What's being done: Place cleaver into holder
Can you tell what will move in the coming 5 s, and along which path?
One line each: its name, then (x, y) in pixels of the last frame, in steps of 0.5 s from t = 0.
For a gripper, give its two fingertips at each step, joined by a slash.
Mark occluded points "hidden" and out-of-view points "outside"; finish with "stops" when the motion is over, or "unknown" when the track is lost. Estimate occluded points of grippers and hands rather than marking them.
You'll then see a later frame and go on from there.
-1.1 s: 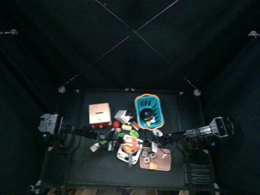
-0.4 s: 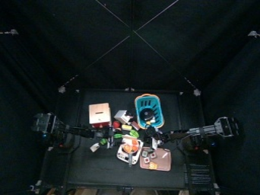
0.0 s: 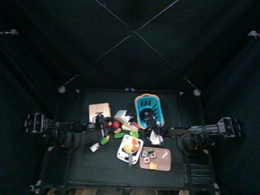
wooden toy cleaver: (130, 128) (130, 123) stops
robot's left gripper: (117, 120)/(118, 129) (116, 117)/(118, 125) (116, 117)/(119, 125) (116, 117)/(119, 125) (116, 112)/(120, 119) (118, 108)/(123, 114) (121, 110)/(125, 116) stops
robot's right gripper: (142, 134)/(143, 131) (141, 129)/(142, 126) (141, 128)/(143, 125) (141, 128)/(142, 126) (140, 128)/(142, 126) (141, 127)/(143, 125) (141, 128)/(143, 125) (142, 130)/(144, 127) (141, 131)/(143, 129) (140, 129)/(142, 127) (139, 127)/(141, 125)

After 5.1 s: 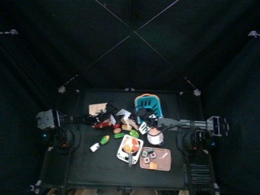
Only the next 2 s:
robot's right gripper: (139, 126)/(141, 124) (137, 125)/(140, 123) (135, 122)/(138, 120) (132, 120)/(134, 117) (129, 118)/(135, 113)

